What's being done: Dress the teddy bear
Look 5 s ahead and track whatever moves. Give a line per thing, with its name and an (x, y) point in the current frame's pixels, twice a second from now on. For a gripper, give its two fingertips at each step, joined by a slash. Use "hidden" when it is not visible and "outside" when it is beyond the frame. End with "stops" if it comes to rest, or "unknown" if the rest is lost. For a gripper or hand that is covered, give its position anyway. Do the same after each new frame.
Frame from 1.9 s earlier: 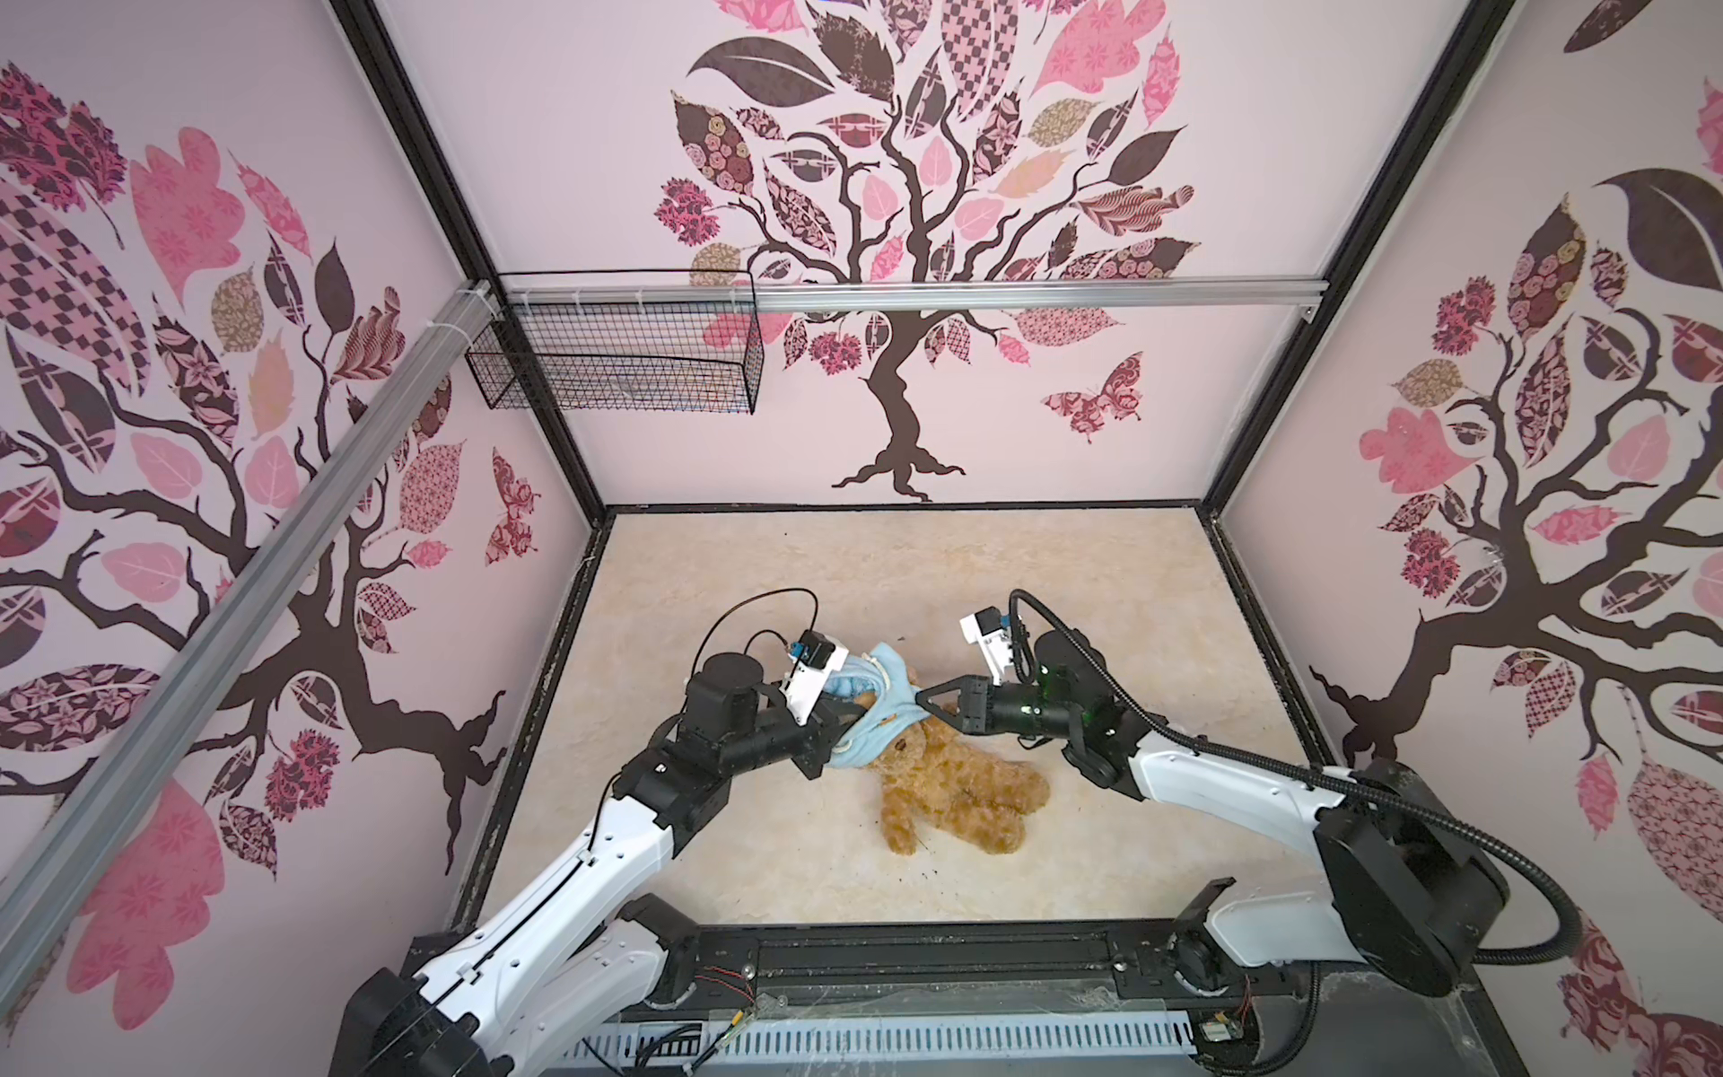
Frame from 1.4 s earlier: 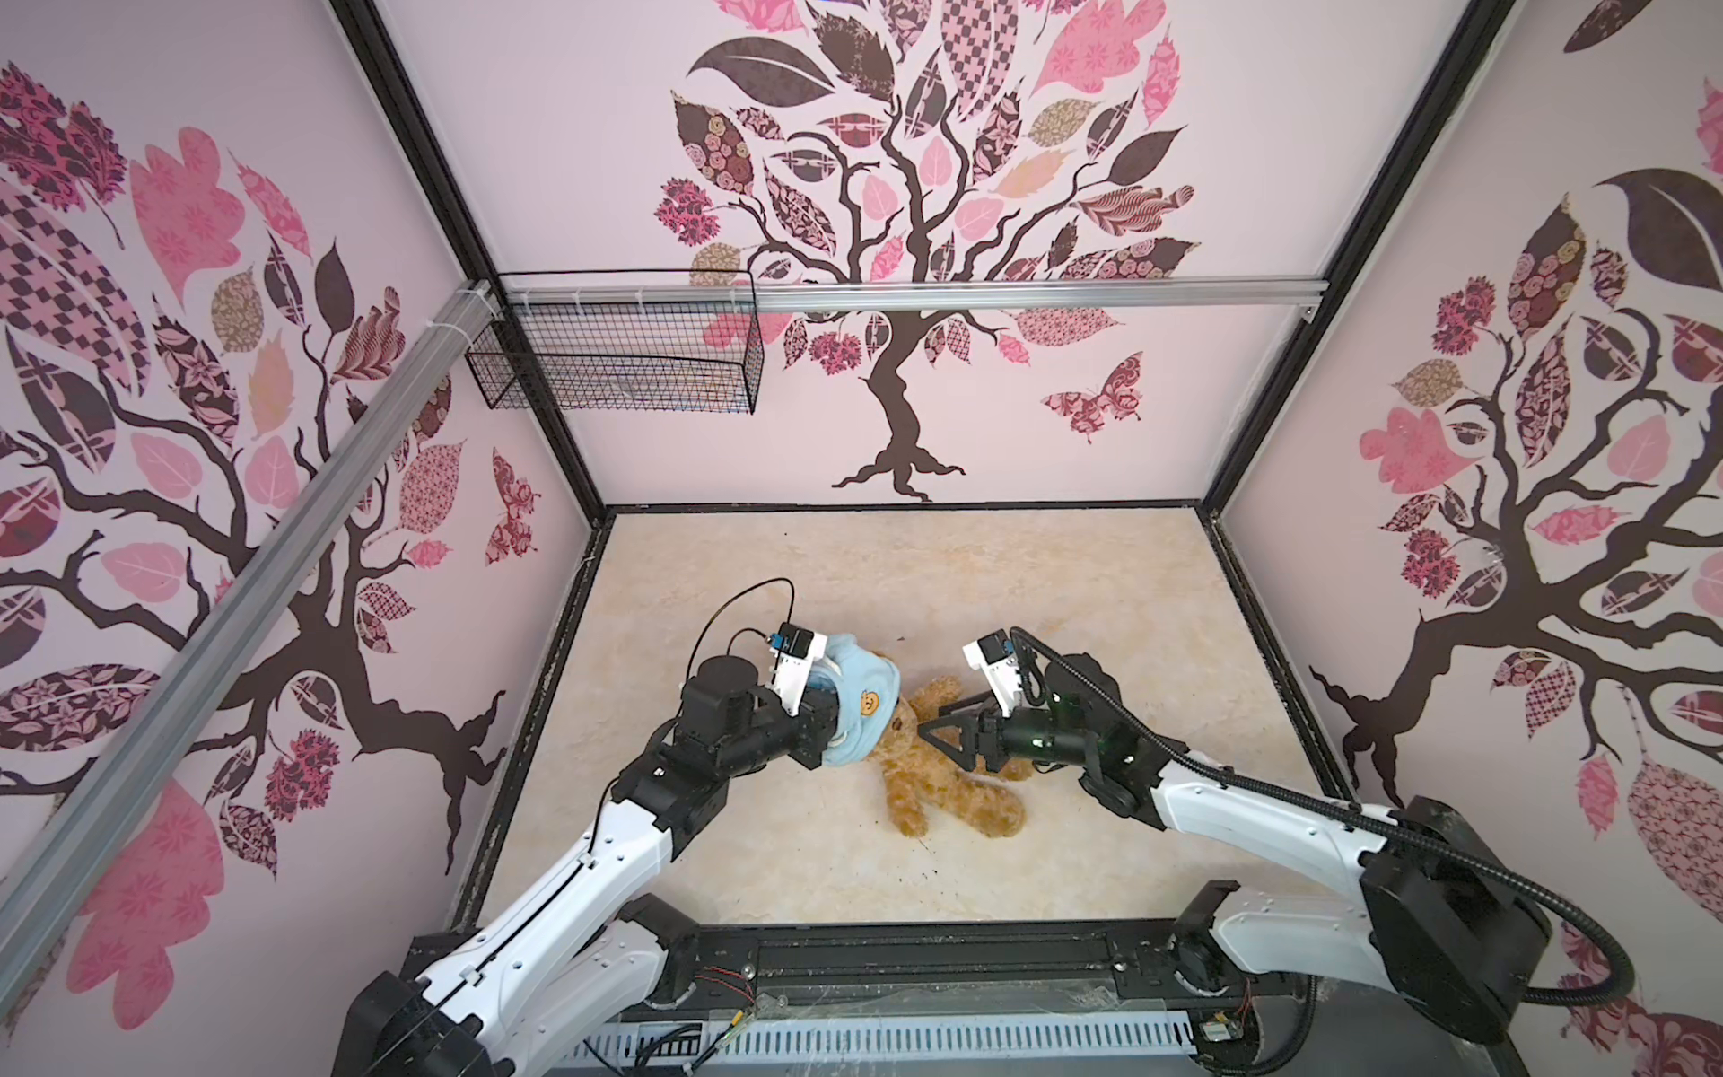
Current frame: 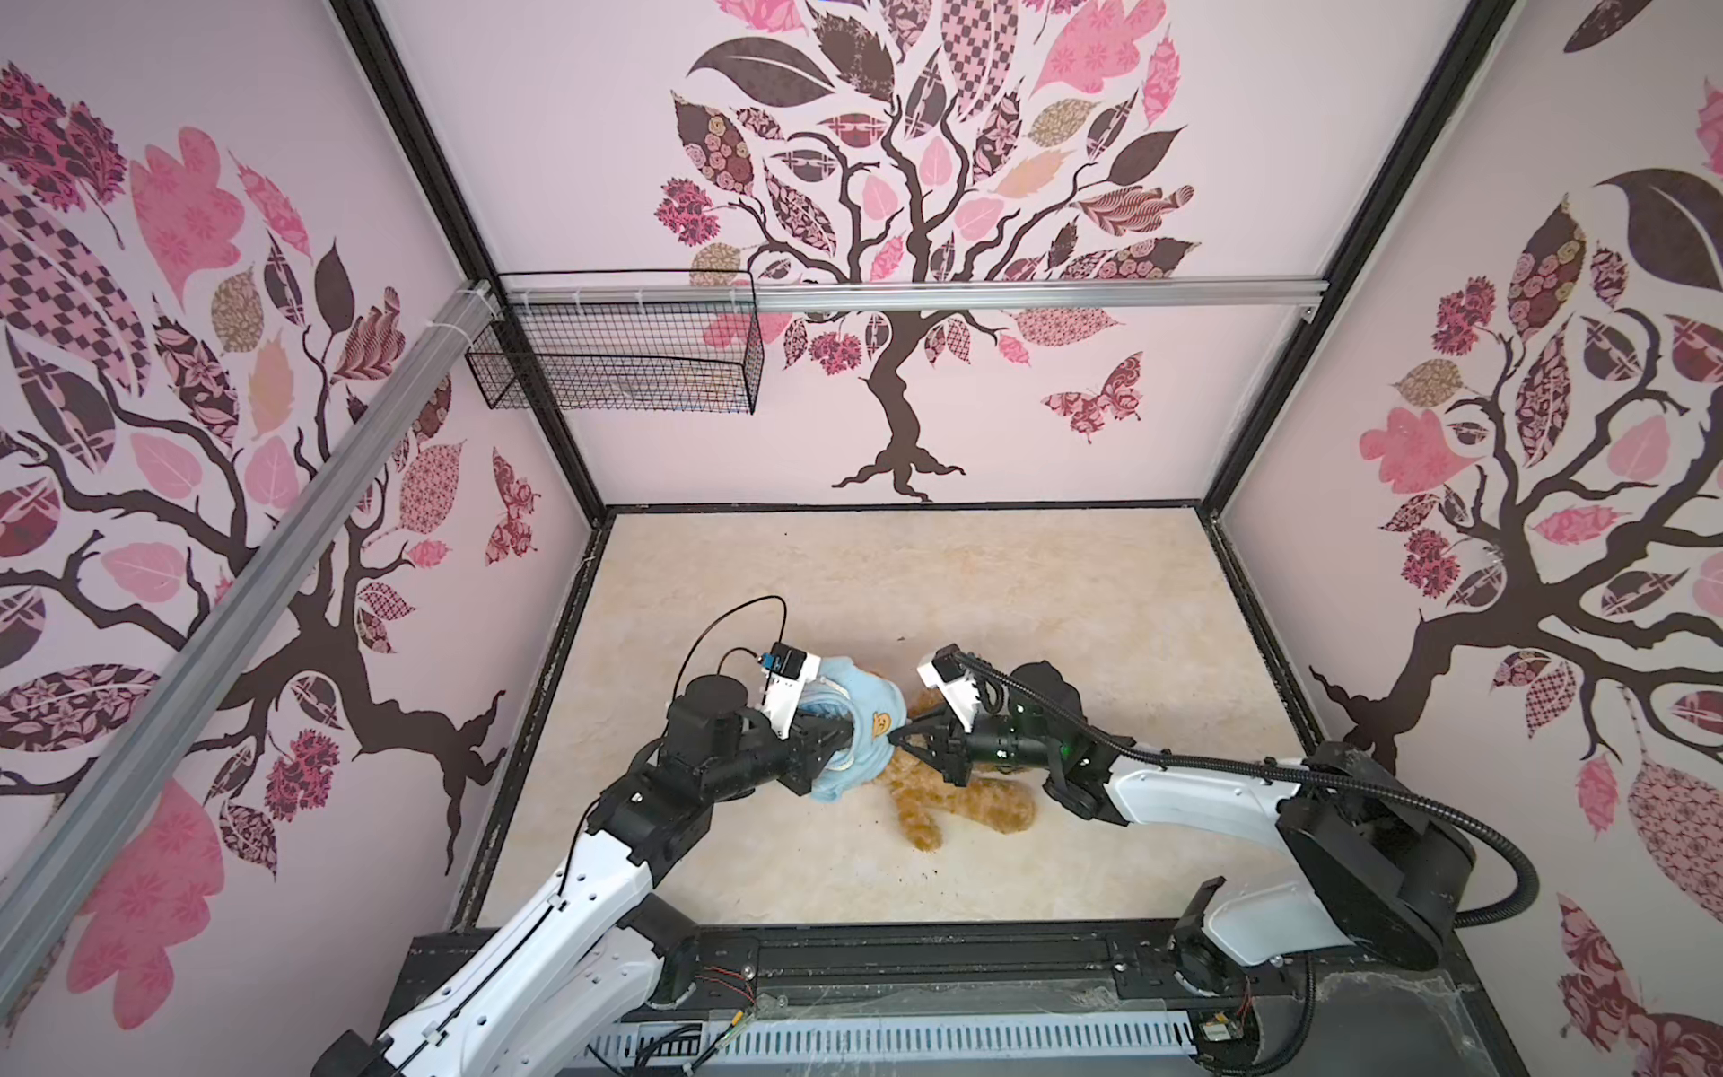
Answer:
robot's right gripper: (889, 734)/(892, 730) (891, 739)/(893, 734) (891, 744)/(893, 740) (887, 737)/(889, 734) (936, 707)/(957, 694) (919, 696)/(926, 691) (891, 699)/(896, 700) (892, 680)/(892, 680) (940, 691)/(941, 691) (936, 686)/(936, 686) (912, 663)/(924, 664)

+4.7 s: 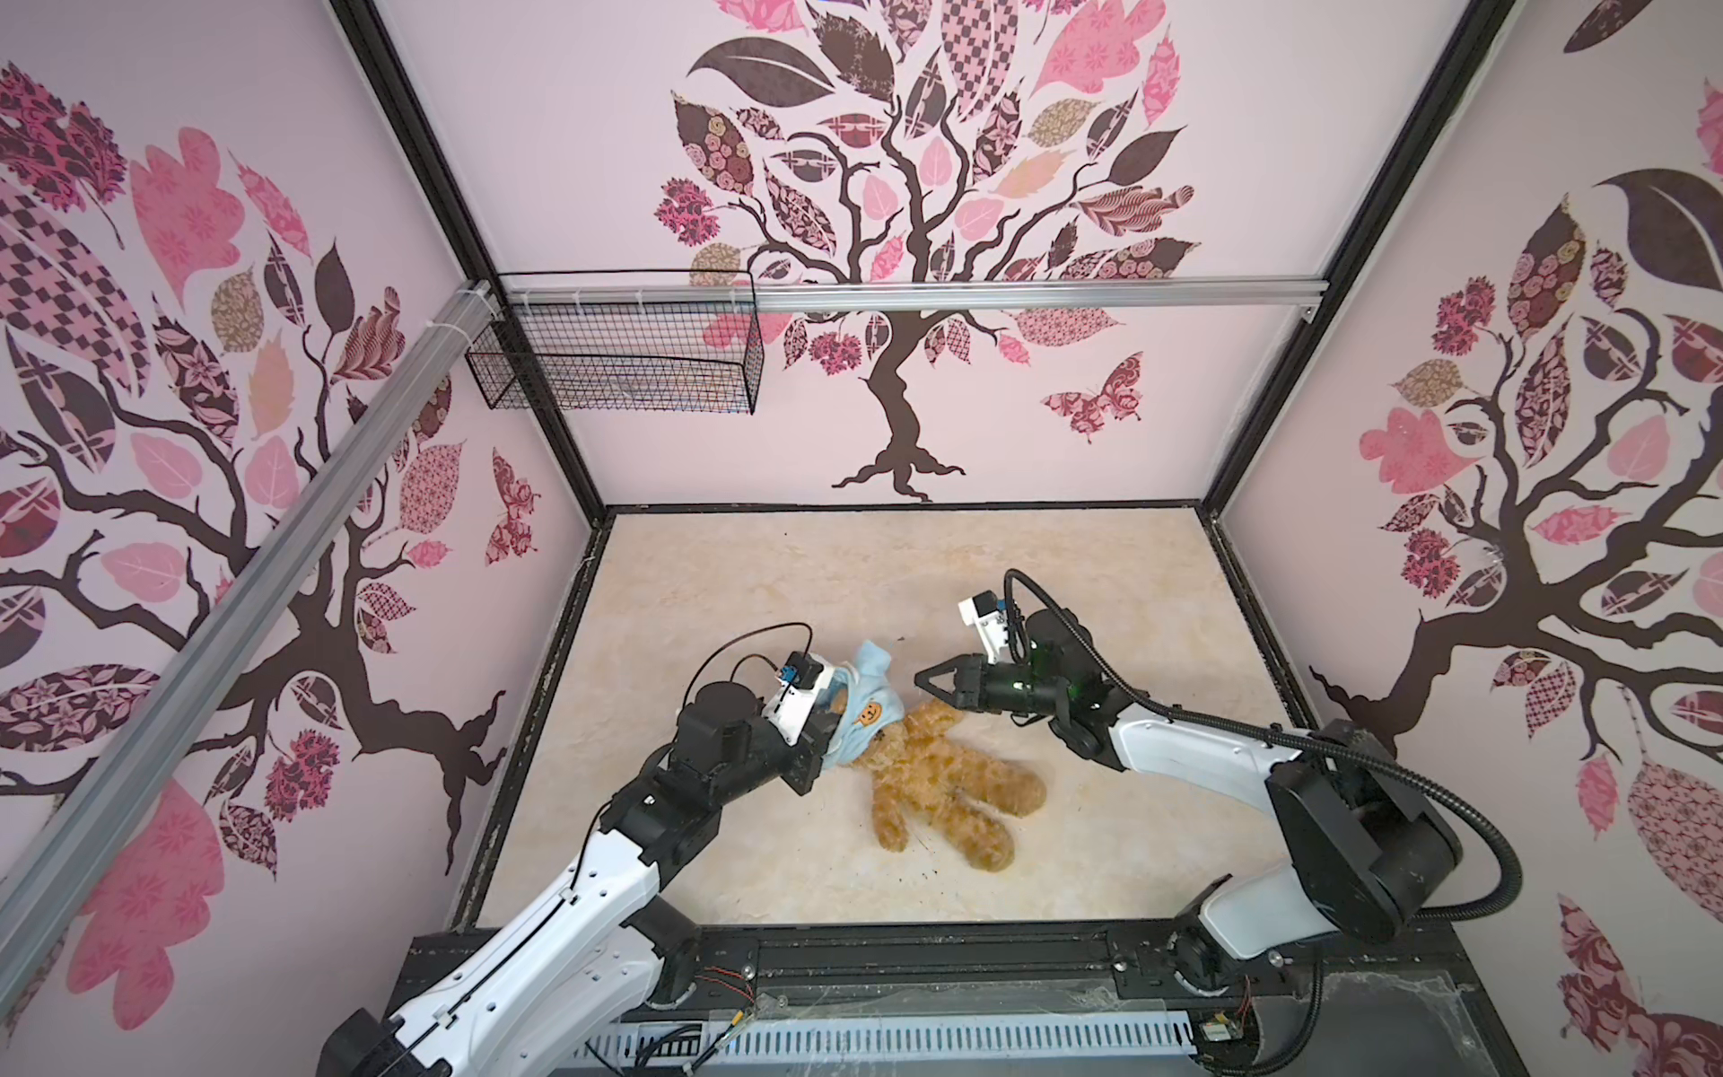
brown teddy bear: (926, 770) (915, 732) (910, 720) (898, 709) (898, 706) (902, 708) stops
robot's right gripper: (916, 676)/(919, 677) (927, 654)/(946, 652) (935, 676)/(957, 668) (945, 691)/(964, 680) (919, 742)/(930, 728) (876, 753)/(883, 745) (864, 744)/(869, 739) (867, 733)/(868, 732) (914, 734)/(915, 734) (936, 727)/(937, 727) (937, 743)/(948, 736)

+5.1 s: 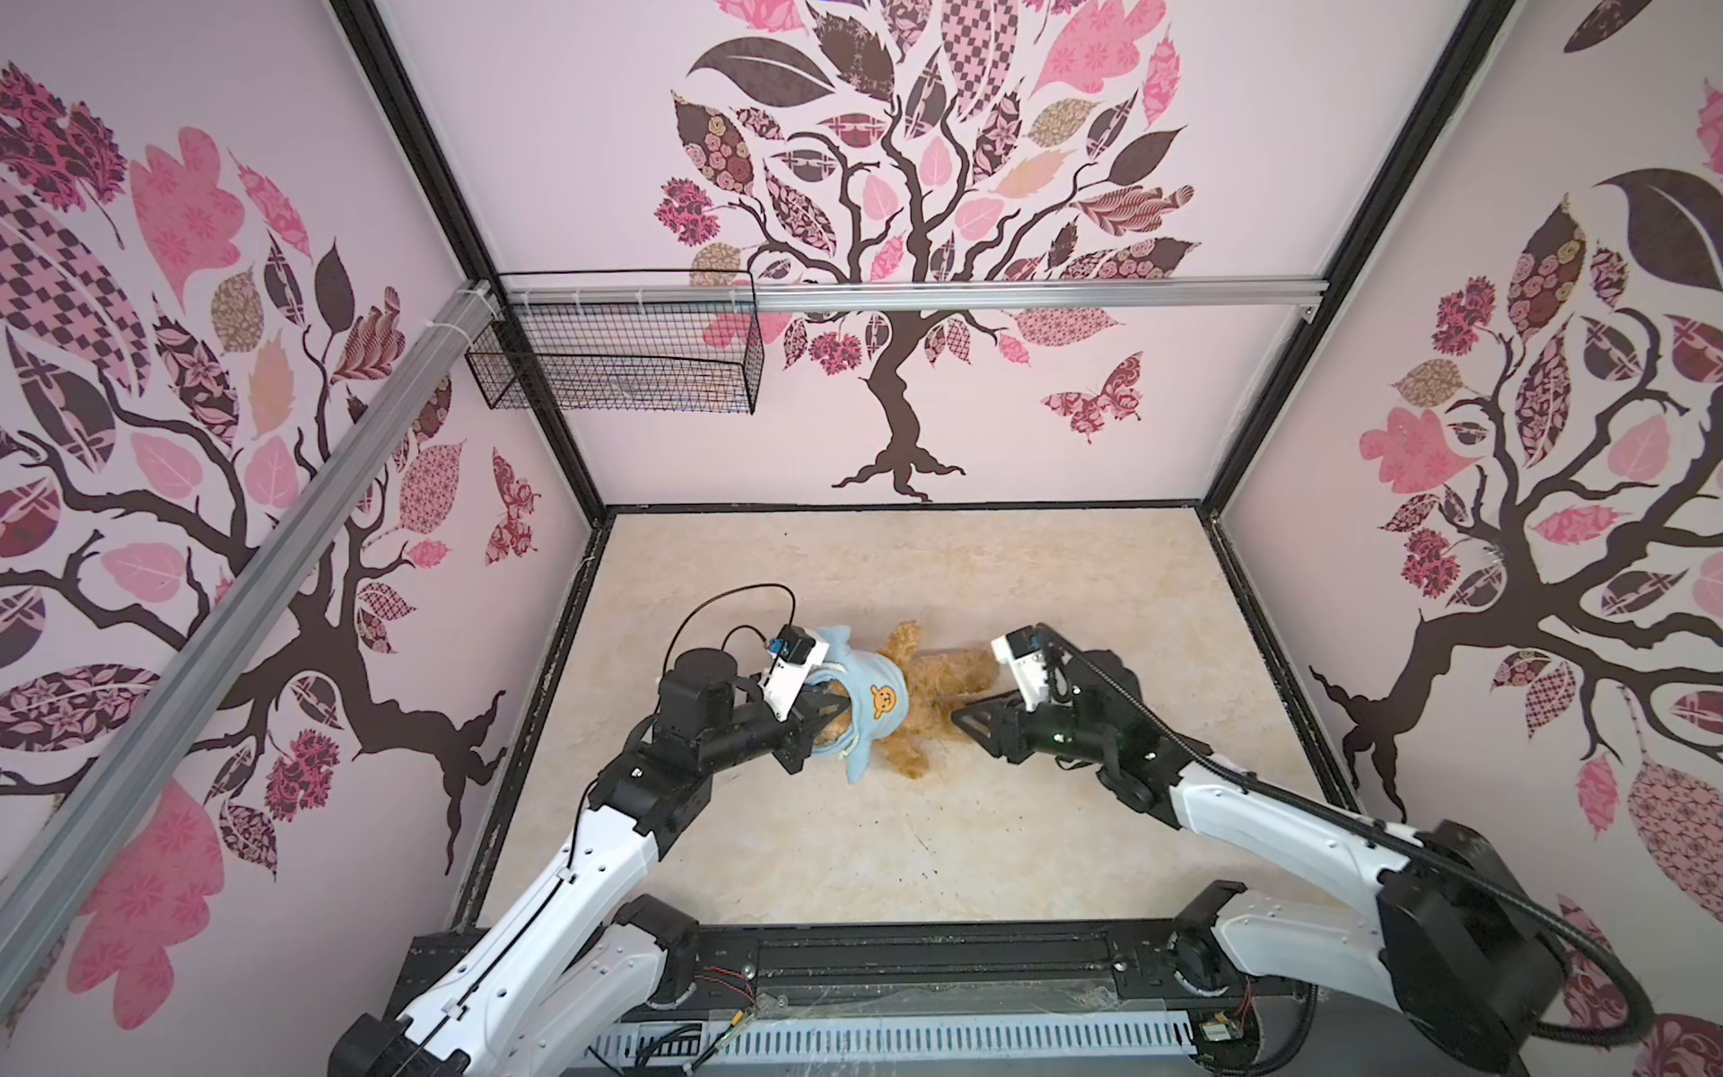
brown teddy bear: (913, 700) (917, 719) (921, 725) (926, 733) (937, 751) (934, 752) (919, 730) (915, 711) (915, 702) (915, 694) (913, 688)
light blue hoodie: (864, 700) (872, 716) (873, 720) (880, 721) (892, 721) (887, 724) (872, 724) (878, 719) stops
robot's right gripper: (951, 717)/(965, 710) (920, 688)/(928, 686) (890, 689)/(896, 691) (918, 698)/(919, 698) (964, 697)/(965, 698) (962, 696)/(963, 696) (940, 698)/(951, 692) (907, 798)/(917, 780) (898, 763)/(913, 749) (903, 735)/(907, 732) (950, 729)/(951, 728)

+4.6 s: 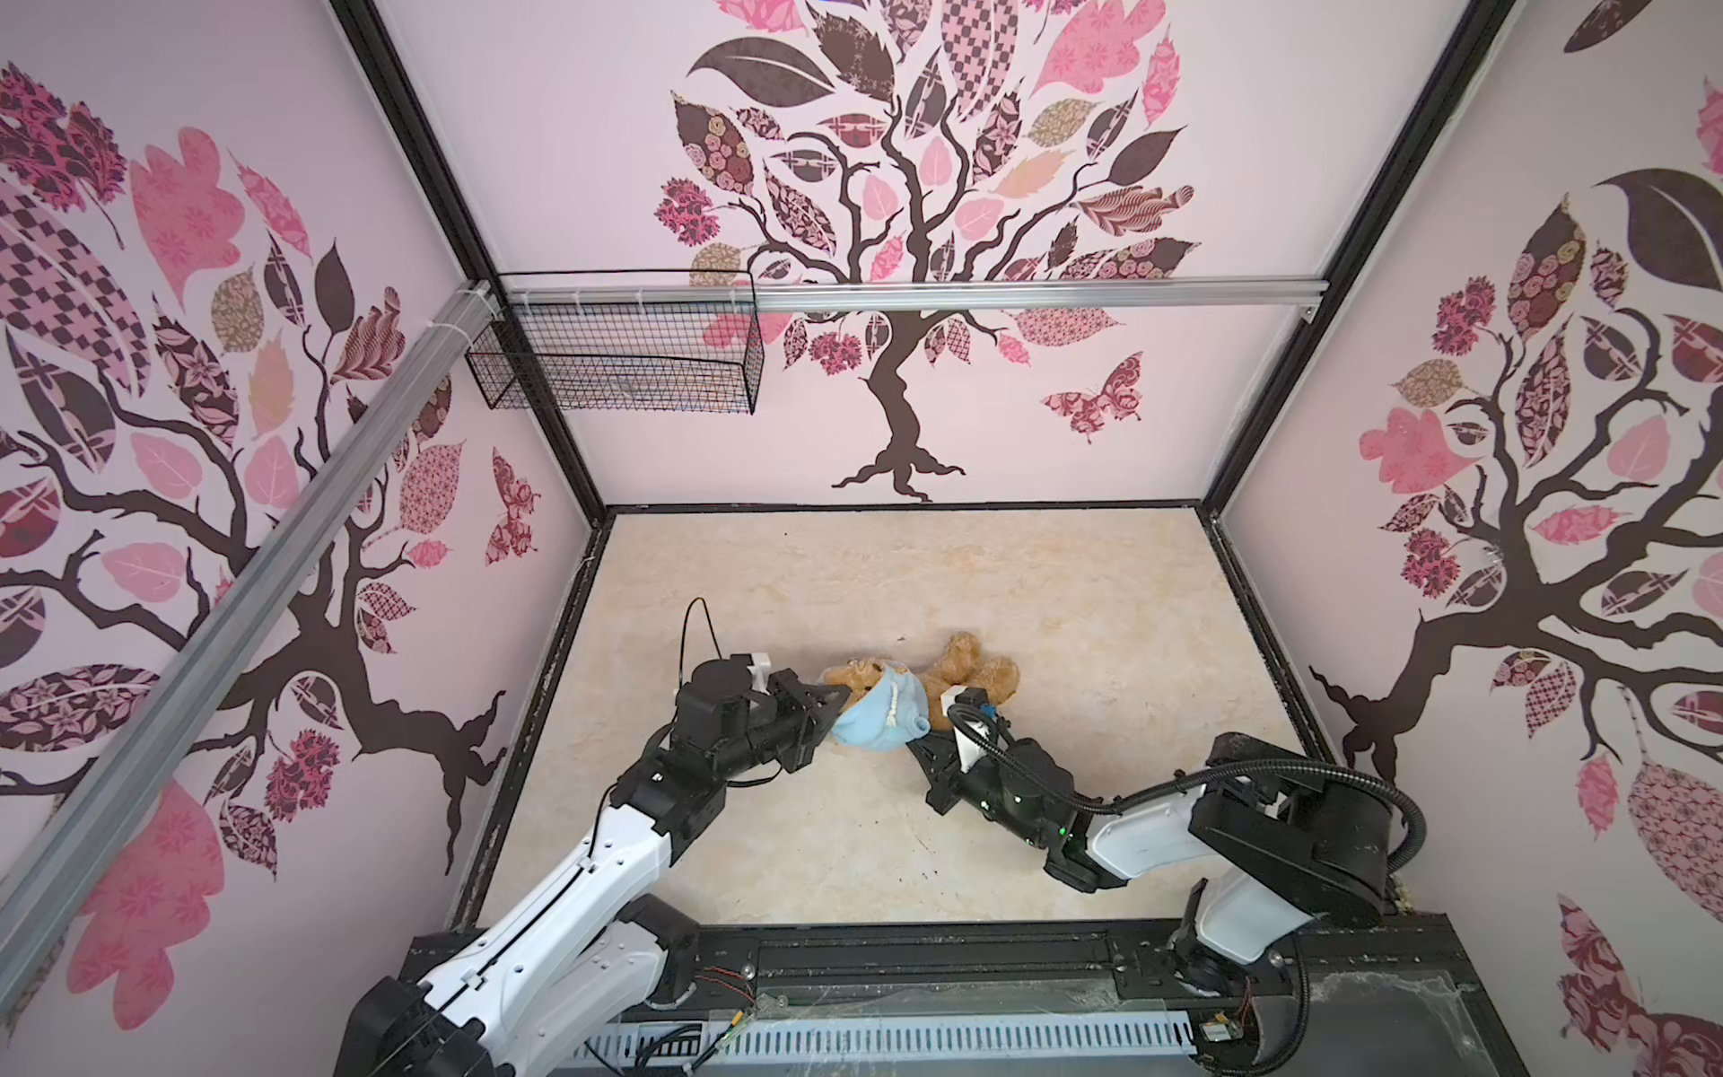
brown teddy bear: (915, 692) (913, 687) (910, 681) (900, 685) (893, 681) (889, 674) (881, 668) (885, 671) (889, 674) (891, 674) (900, 691)
robot's right gripper: (906, 731)/(908, 730) (961, 730)/(962, 730) (984, 708)/(985, 707) (963, 736)/(982, 732) (883, 777)/(907, 765) (826, 739)/(858, 735) (857, 734)/(860, 734) (926, 762)/(934, 761) (868, 785)/(892, 773) (858, 746)/(864, 744) (893, 761)/(894, 761)

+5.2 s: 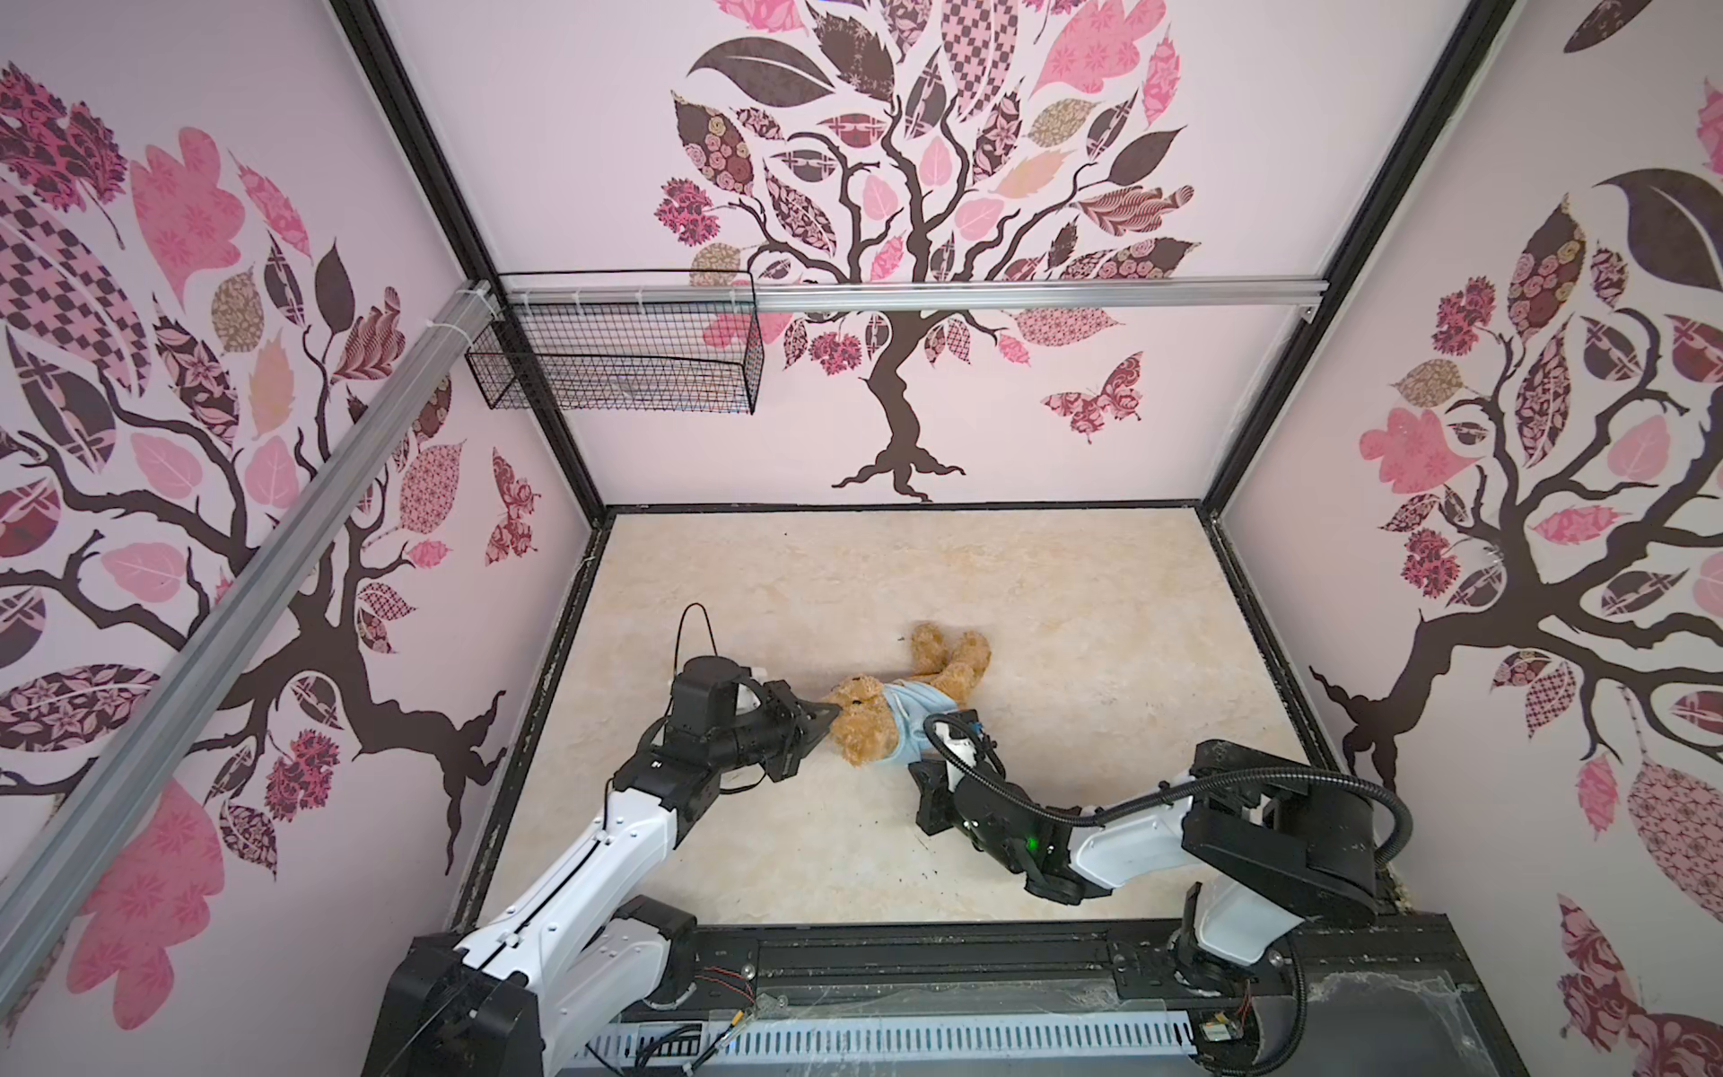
brown teddy bear: (905, 700) (913, 703) (917, 709) (915, 731) (920, 743) (926, 751) (930, 751) (934, 745) stops
light blue hoodie: (913, 719) (921, 724) (928, 727) (929, 744) (918, 752) (917, 757) (919, 756) (920, 747) (920, 735) (918, 717) (917, 721)
robot's left gripper: (838, 713)/(839, 711) (848, 707)/(849, 705) (855, 712)/(856, 710) (843, 729)/(858, 708) (843, 748)/(868, 713) (845, 756)/(873, 715) (857, 762)/(876, 733) (875, 744)/(879, 738) (877, 722)/(880, 721) (874, 707)/(878, 708) (869, 709)/(873, 708)
robot's right gripper: (914, 763)/(915, 762) (926, 780)/(943, 770) (945, 698)/(962, 688) (935, 720)/(940, 719) (933, 746)/(936, 746) (938, 759)/(939, 759) (941, 767)/(942, 767) (937, 762)/(948, 759) (977, 715)/(1004, 704) (965, 716)/(978, 710) (962, 751)/(976, 740)

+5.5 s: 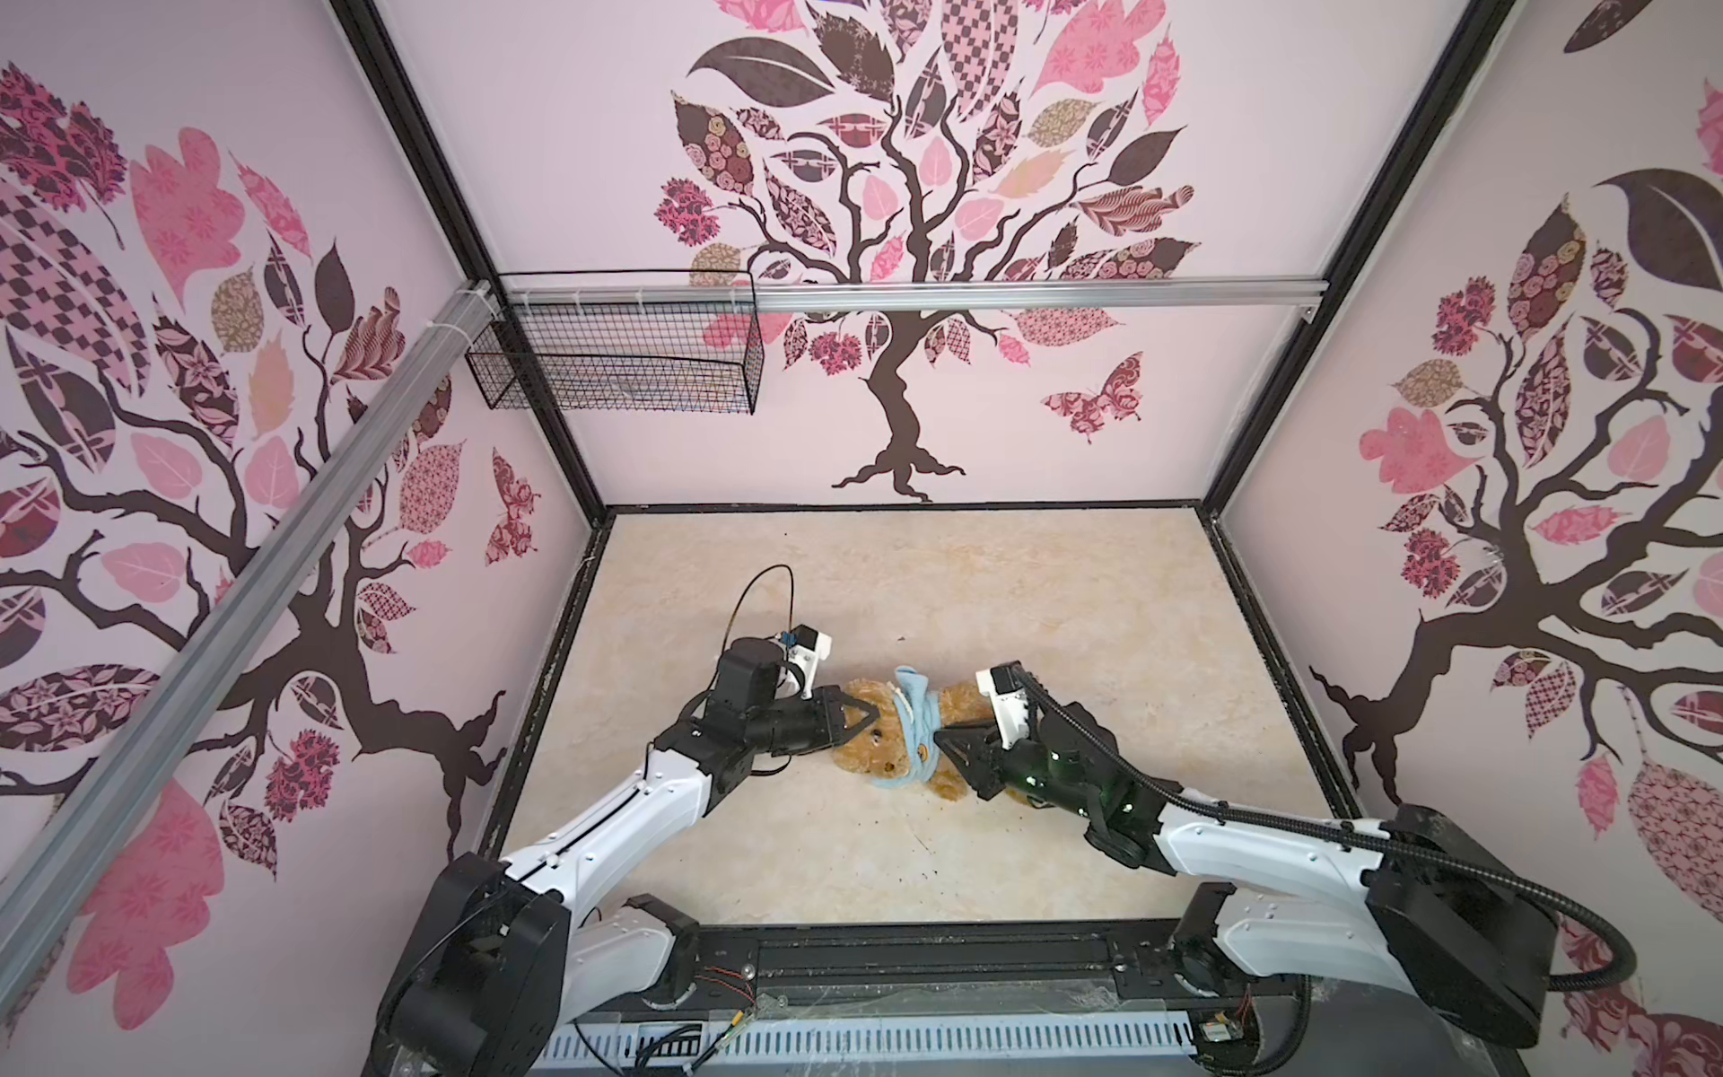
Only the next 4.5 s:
robot's right gripper: (934, 737)/(943, 732) (930, 734)/(931, 734) (991, 710)/(992, 710) (977, 723)/(977, 723) (971, 722)/(972, 722) (963, 720)/(963, 720) (948, 712)/(951, 711) (949, 705)/(950, 705) (976, 699)/(977, 699) (992, 697)/(992, 697)

